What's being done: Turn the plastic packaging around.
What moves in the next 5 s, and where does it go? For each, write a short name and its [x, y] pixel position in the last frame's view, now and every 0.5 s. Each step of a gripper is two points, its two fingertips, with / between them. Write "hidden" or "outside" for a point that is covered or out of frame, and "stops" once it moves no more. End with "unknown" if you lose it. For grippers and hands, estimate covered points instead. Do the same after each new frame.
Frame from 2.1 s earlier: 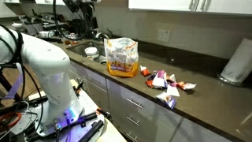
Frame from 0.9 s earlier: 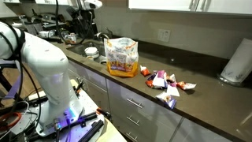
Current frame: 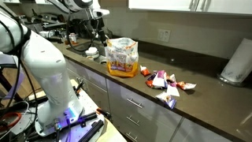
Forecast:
large white and orange plastic snack bag: [122, 58] [122, 58] [124, 58] [127, 58] [129, 59] [131, 59] stops
gripper: [106, 46]/[104, 43] [107, 45]/[105, 43] [110, 46]/[109, 45] [114, 46]/[113, 46] [119, 46]/[119, 46] [122, 47]/[122, 47] [119, 48]/[119, 48] [117, 49]/[117, 49] [121, 47]/[117, 46] [127, 40]/[118, 41] [128, 34]/[118, 35]

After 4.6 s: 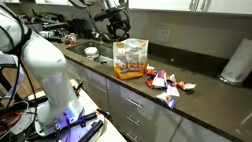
gripper: [128, 38]/[118, 39] [127, 35]/[118, 36] [127, 39]/[122, 37] [137, 34]/[132, 32] [137, 41]/[136, 38] [137, 44]/[138, 41] [134, 43]/[136, 39] [136, 40]/[137, 36] [135, 45]/[135, 44] [131, 44]/[131, 44] [130, 42]/[130, 42]

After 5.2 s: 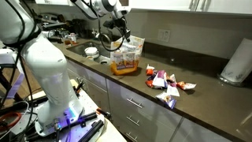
large white and orange plastic snack bag: [126, 56] [123, 58] [122, 59] stops
gripper: [129, 42]/[129, 42] [122, 44]/[122, 44] [117, 45]/[117, 45] [120, 46]/[116, 46] [127, 39]/[118, 41] [131, 31]/[120, 33] [130, 32]/[120, 35] [123, 41]/[113, 41] [112, 49]/[104, 46] [109, 50]/[101, 45] [111, 52]/[101, 49]

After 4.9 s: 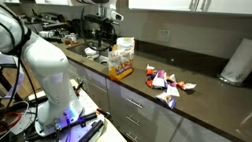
large white and orange plastic snack bag: [121, 59] [122, 59] [124, 59] [127, 58] [128, 57] stops
gripper: [110, 51]/[100, 47] [113, 53]/[106, 52] [115, 51]/[114, 51] [122, 47]/[122, 48] [129, 45]/[126, 47] [133, 40]/[125, 46] [130, 31]/[118, 37] [121, 27]/[110, 30] [119, 30]/[109, 33] [124, 33]/[115, 36] [129, 30]/[120, 35]

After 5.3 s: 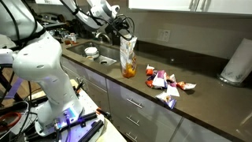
gripper: [129, 32]/[121, 37] [128, 36]/[124, 39] [130, 34]/[125, 38] [133, 33]/[127, 39] [131, 42]/[129, 44] [128, 43]/[128, 44] [127, 42]/[127, 42] [126, 39]/[126, 39] [122, 40]/[122, 40] [120, 41]/[119, 41] [119, 40]/[119, 40]

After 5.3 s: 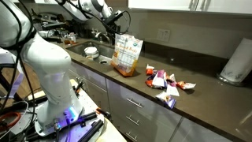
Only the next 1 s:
gripper: [119, 41]/[119, 41] [120, 38]/[115, 41] [115, 27]/[103, 31]

